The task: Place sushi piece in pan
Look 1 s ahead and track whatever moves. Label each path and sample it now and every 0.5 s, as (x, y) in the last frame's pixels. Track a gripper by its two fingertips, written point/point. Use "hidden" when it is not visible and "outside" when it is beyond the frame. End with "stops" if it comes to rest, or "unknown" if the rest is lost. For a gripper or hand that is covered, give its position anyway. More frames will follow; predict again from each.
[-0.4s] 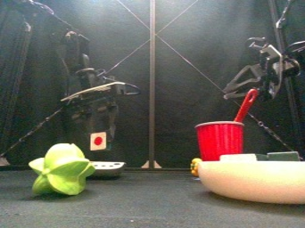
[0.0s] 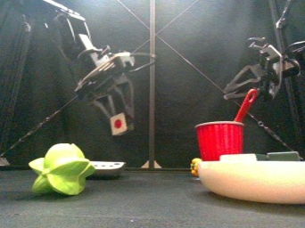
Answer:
sushi roll piece with red center: (121, 124) (170, 90) (212, 103)
left gripper: (113, 129)/(131, 129) (166, 97)/(180, 78) (206, 109)/(224, 88)

